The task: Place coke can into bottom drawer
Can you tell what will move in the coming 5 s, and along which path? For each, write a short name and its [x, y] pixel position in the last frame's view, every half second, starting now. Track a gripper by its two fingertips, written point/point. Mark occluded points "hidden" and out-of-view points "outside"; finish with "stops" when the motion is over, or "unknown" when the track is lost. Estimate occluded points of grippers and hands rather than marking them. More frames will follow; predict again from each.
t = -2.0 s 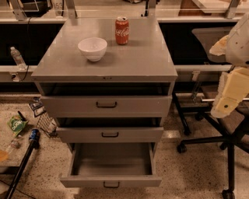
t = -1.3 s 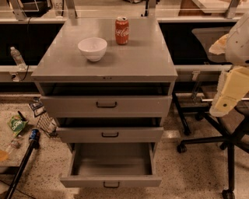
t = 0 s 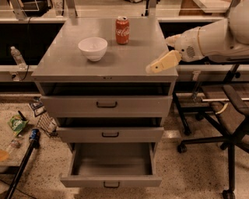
red coke can: [122, 31] [122, 31] [122, 31] [122, 31] [122, 31] [122, 31] [122, 31] [122, 31] [122, 30] [130, 29] [138, 28]
robot gripper: [147, 70]/[165, 41] [142, 67]/[163, 39] [137, 63]/[161, 37] [127, 54]/[151, 33] [120, 46]/[146, 31] [113, 39]/[136, 27] [107, 37]/[129, 26] [110, 37]/[126, 28] [114, 37]/[123, 31] [121, 37]/[131, 30] [128, 37]/[138, 29]

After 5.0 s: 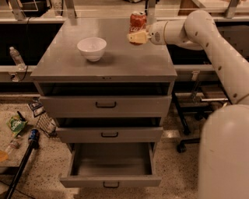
red coke can: [138, 28] [136, 40] [130, 57] [123, 77] [115, 96] [111, 113] [104, 131] [104, 135] [105, 142] [107, 146] [108, 150]
robot gripper: [128, 37]/[138, 29] [126, 52]/[136, 40] [120, 70]/[130, 57] [113, 90]/[123, 76] [105, 109]/[116, 96] [101, 125]/[112, 112] [94, 142]/[105, 129] [95, 145]/[105, 133] [97, 153]/[107, 140] [100, 156]/[109, 143] [102, 160]/[110, 147]

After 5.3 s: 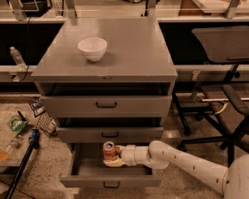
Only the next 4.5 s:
red coke can: [109, 153] [109, 160] [109, 163] [109, 162] [109, 161] [110, 161] [111, 161] [113, 161] [115, 165] [116, 169]
robot gripper: [104, 162]/[111, 149] [104, 169]/[111, 156] [104, 171]/[110, 159] [104, 170]/[110, 158] [105, 168]/[111, 157] [106, 168]/[111, 157] [107, 168]/[113, 157] [109, 169]/[115, 158] [112, 172]/[120, 157] [114, 175]/[125, 155]

